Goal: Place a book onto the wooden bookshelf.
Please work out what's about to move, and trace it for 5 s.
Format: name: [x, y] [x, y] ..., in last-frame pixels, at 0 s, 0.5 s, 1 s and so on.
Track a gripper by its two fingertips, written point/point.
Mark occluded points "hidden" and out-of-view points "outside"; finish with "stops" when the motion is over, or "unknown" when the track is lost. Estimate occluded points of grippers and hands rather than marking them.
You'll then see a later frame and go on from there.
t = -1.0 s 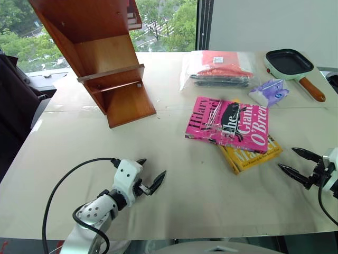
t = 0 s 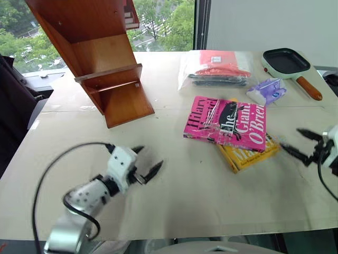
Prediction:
pink book: [227, 123] [229, 124] [229, 125] [227, 127] [226, 130] [226, 132] [229, 133] [227, 132] [225, 120] [220, 74] [210, 47]
left gripper: [144, 147]/[163, 161] [149, 129]/[165, 152] [152, 126]/[166, 151] [153, 128]/[166, 153] [154, 130]/[167, 155] [167, 137]/[180, 156] [193, 150]/[208, 153] [208, 143]/[214, 137] [208, 127]/[213, 123] [196, 87]/[204, 90] [179, 58]/[184, 67]
right gripper: [296, 129]/[279, 144] [269, 88]/[260, 98] [261, 91]/[257, 97] [263, 107]/[260, 112] [265, 123]/[264, 126] [270, 128]/[268, 133] [285, 128]/[280, 136] [294, 152]/[279, 171] [294, 149]/[277, 170] [280, 133]/[266, 154] [273, 111]/[262, 133]

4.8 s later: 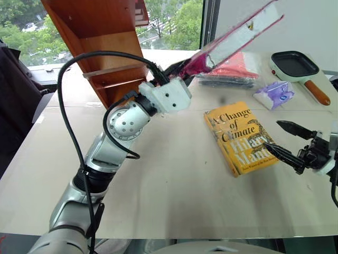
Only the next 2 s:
pink book: [229, 45] [183, 51] [142, 57] [120, 59] [117, 57]
left gripper: [192, 59]/[199, 67] [160, 56]/[162, 66] [128, 55]/[129, 66] [109, 54]/[111, 65] [102, 51]/[111, 77]
right gripper: [276, 121]/[262, 143] [268, 96]/[261, 118] [258, 83]/[256, 104] [252, 86]/[250, 106] [251, 87]/[249, 107]

